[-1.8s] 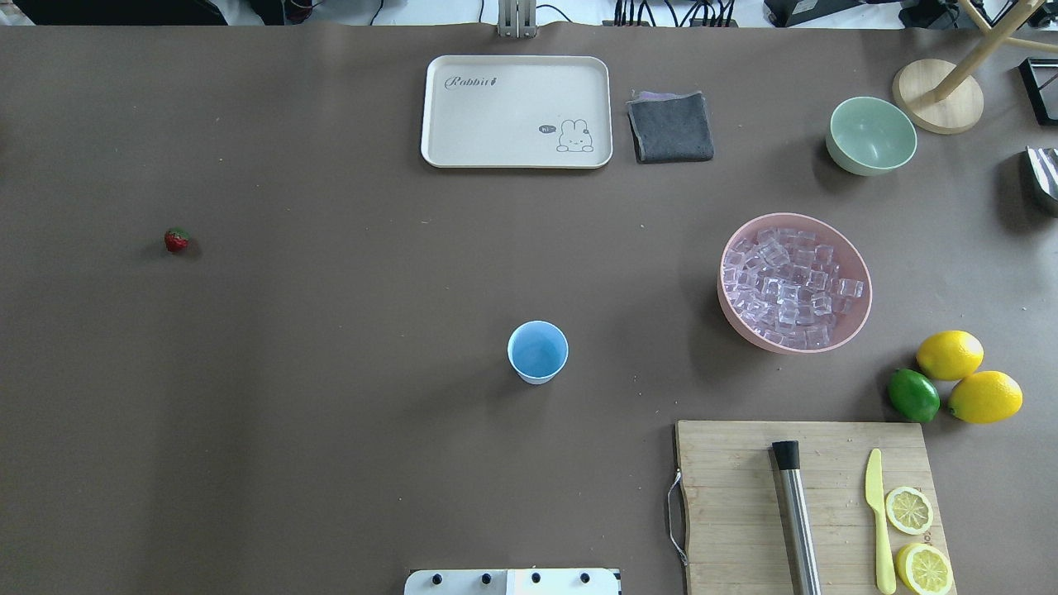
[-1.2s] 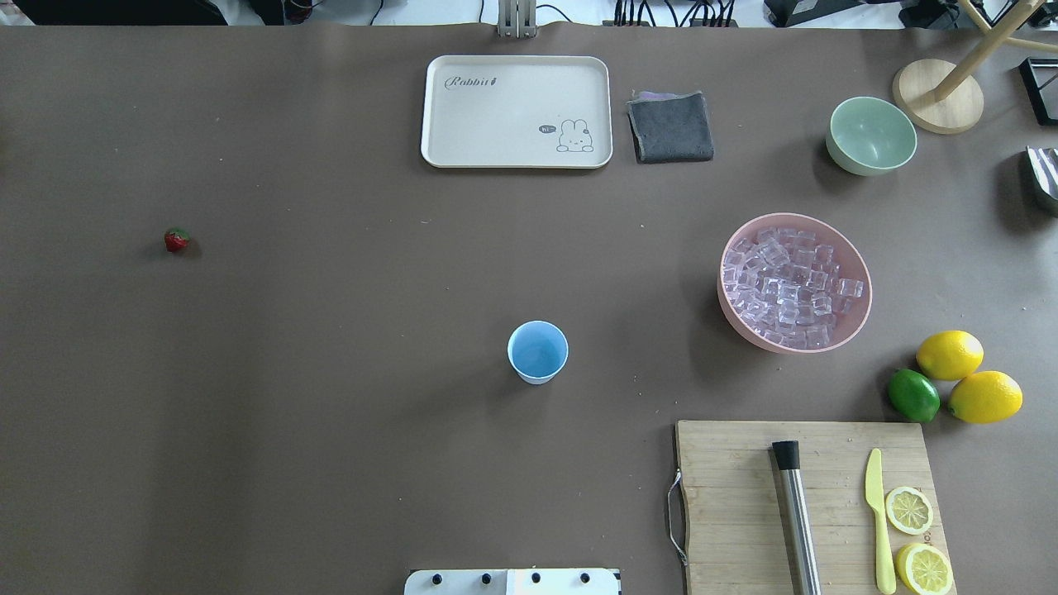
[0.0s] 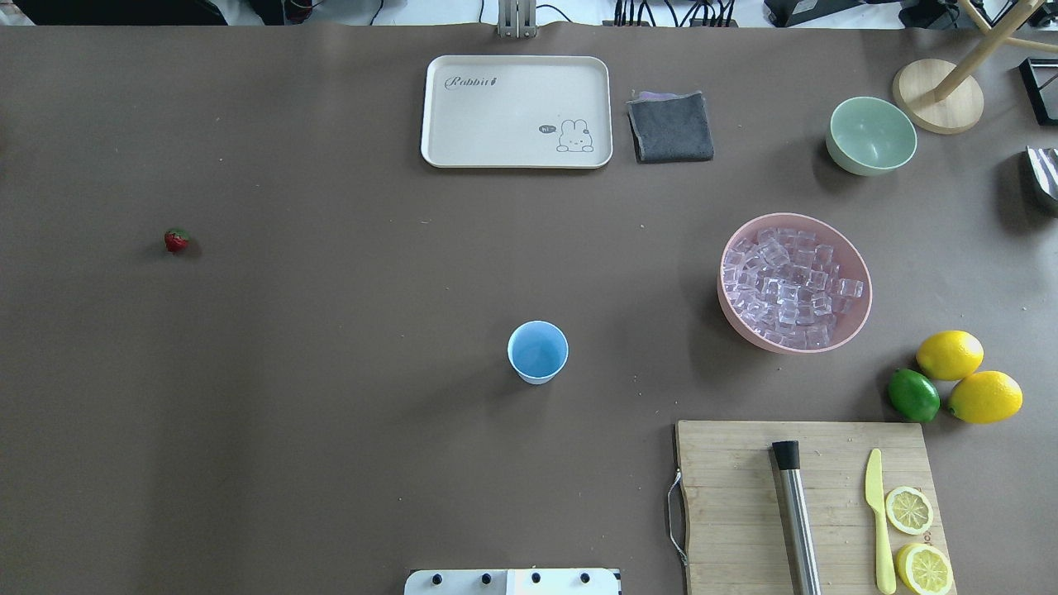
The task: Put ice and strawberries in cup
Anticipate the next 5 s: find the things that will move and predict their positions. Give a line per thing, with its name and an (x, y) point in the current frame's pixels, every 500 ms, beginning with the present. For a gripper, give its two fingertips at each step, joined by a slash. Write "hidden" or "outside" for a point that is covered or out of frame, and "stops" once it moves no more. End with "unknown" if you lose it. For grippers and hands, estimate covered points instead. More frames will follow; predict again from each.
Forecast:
robot's right gripper: outside outside (1010, 245)/outside (891, 229)/(952, 233) (812, 248)/(873, 252) (779, 281)/(831, 284) (776, 297)/(822, 299) (779, 307)/(813, 308) (775, 315)/(807, 315) (772, 317)/(802, 317) (772, 318)/(798, 317)

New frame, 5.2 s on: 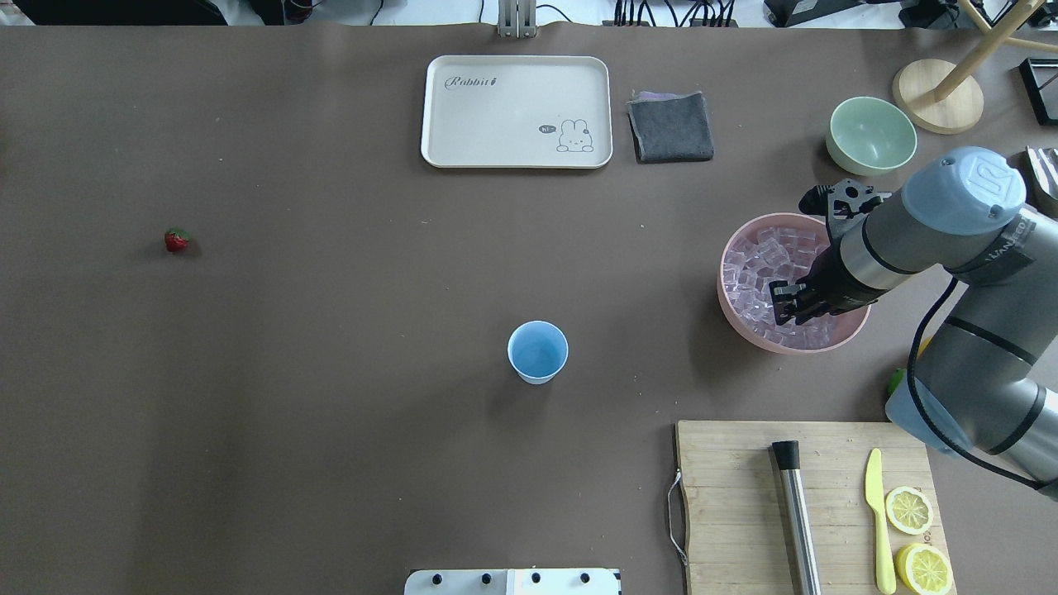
clear ice cube: (789, 316) (776, 304) (683, 320) (575, 346) (532, 357) stops
robot's right gripper: (775, 318)/(795, 318) (773, 304)/(788, 304) (674, 317)/(690, 319) (552, 352)/(569, 355) (529, 358)/(546, 361) (520, 351)/(563, 357) (573, 304)/(614, 312) (674, 264)/(716, 270) (758, 241)/(798, 263) (780, 221)/(810, 257) (800, 222)/(820, 258)

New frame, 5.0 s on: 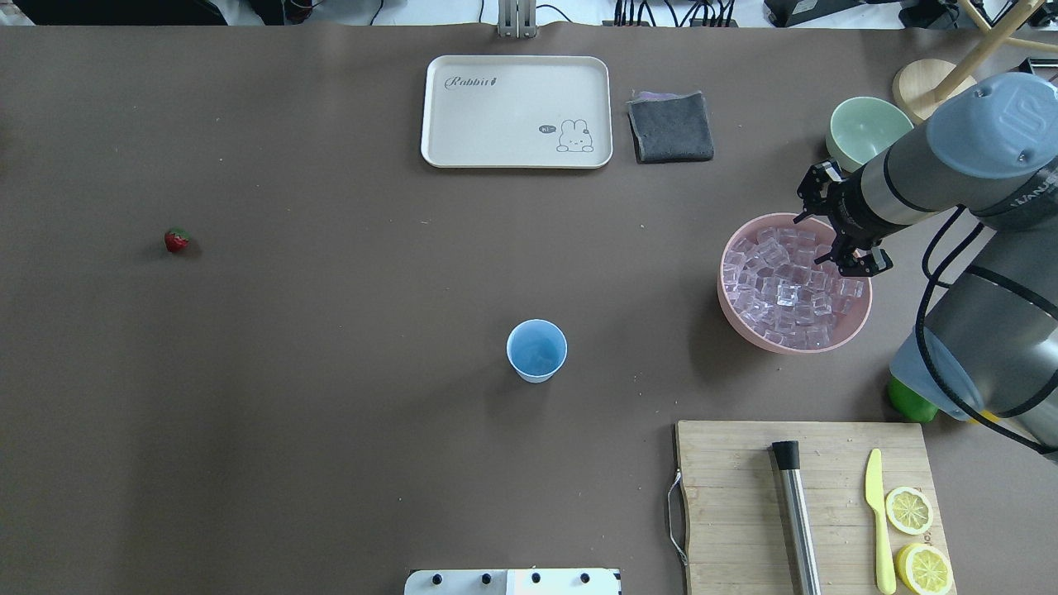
clear ice cube: (850, 288) (850, 288) (850, 288) hidden hidden (850, 288) (850, 288) (852, 282) (814, 283) (701, 308) (588, 333)
robot's right gripper: (801, 221)/(820, 258) (827, 215)/(831, 256) (833, 235)/(828, 274) (820, 268)/(817, 305) (826, 271)/(823, 307) (845, 276)/(842, 312) (848, 276)/(845, 310) (848, 281)/(847, 298) (850, 259)/(848, 277) (720, 266)/(720, 285) (574, 308)/(576, 329)

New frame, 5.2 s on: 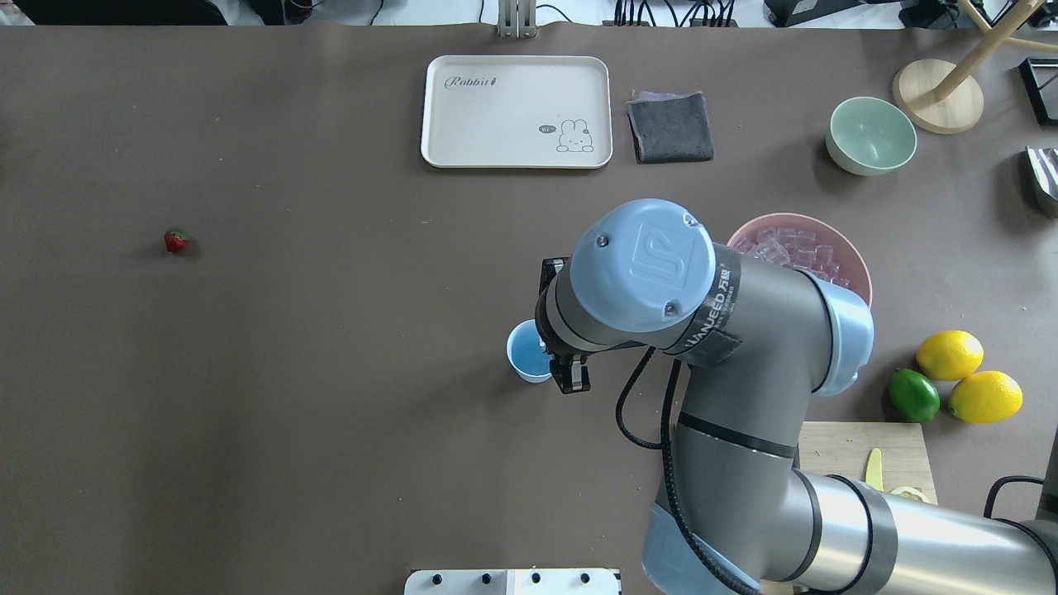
robot's right gripper: (549, 325)/(552, 345) (538, 340)/(541, 360) (538, 341)/(541, 361) (537, 328)/(545, 367) (593, 303)/(611, 342) (669, 273)/(713, 315) (726, 274)/(792, 295) (762, 285)/(826, 283) (773, 283)/(819, 278) (774, 284)/(808, 281) (769, 288)/(803, 285)

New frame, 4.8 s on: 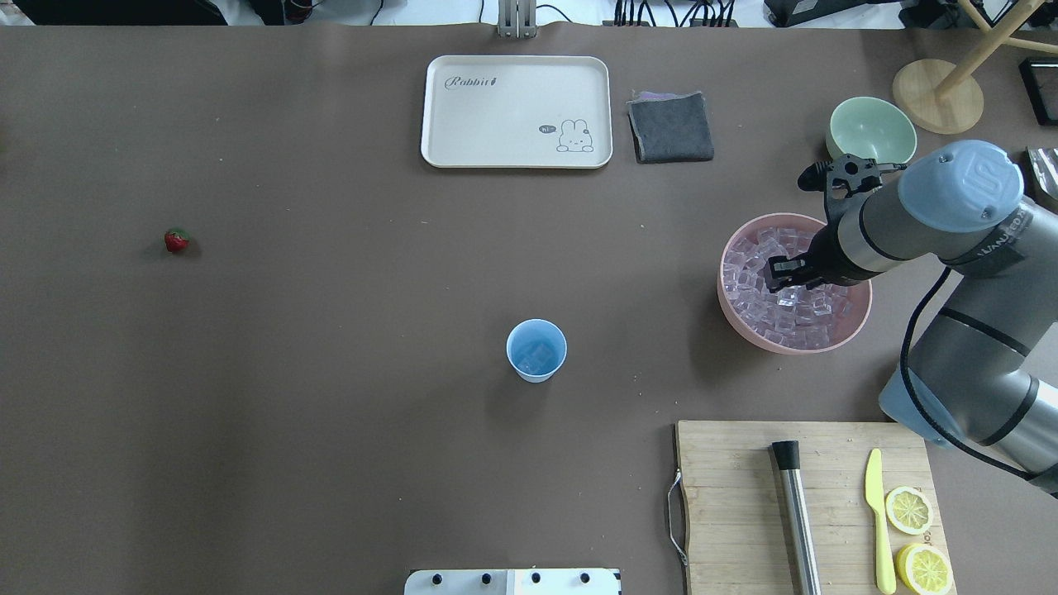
clear ice cube: (787, 296) (787, 297) (788, 299) (790, 289) (749, 284) (658, 288) (570, 314) (547, 336) (538, 355) stops
robot's right gripper: (770, 286)/(804, 283) (770, 291)/(799, 288) (774, 294)/(796, 292) (775, 290)/(795, 288) (770, 264)/(789, 264) (667, 263)/(684, 264) (565, 305)/(583, 306) (534, 330)/(551, 331) (530, 338)/(549, 338) (525, 319)/(584, 322) (661, 243)/(731, 242)

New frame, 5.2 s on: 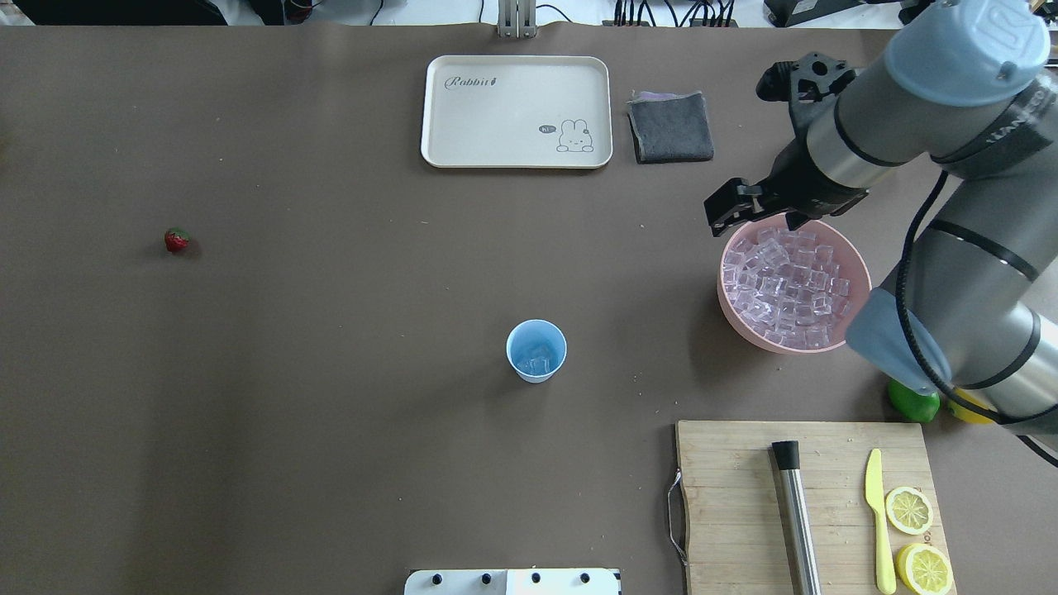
red strawberry: (177, 240) (177, 240) (177, 240) (177, 240) (177, 240) (177, 240) (177, 240) (177, 241) (174, 241) (231, 237) (301, 232)
robot's left gripper: outside outside outside/(10, 199) (83, 186)/(133, 207) (146, 209)/(186, 231) (155, 223)/(188, 242) (160, 227)/(190, 243) (166, 230)/(192, 243) (169, 233)/(187, 242) (195, 217)/(211, 221) (294, 223)/(312, 222)
robot's right gripper: (723, 230)/(791, 223) (885, 227)/(950, 207) (1013, 231)/outside outside outside outside (1056, 234)/outside stops

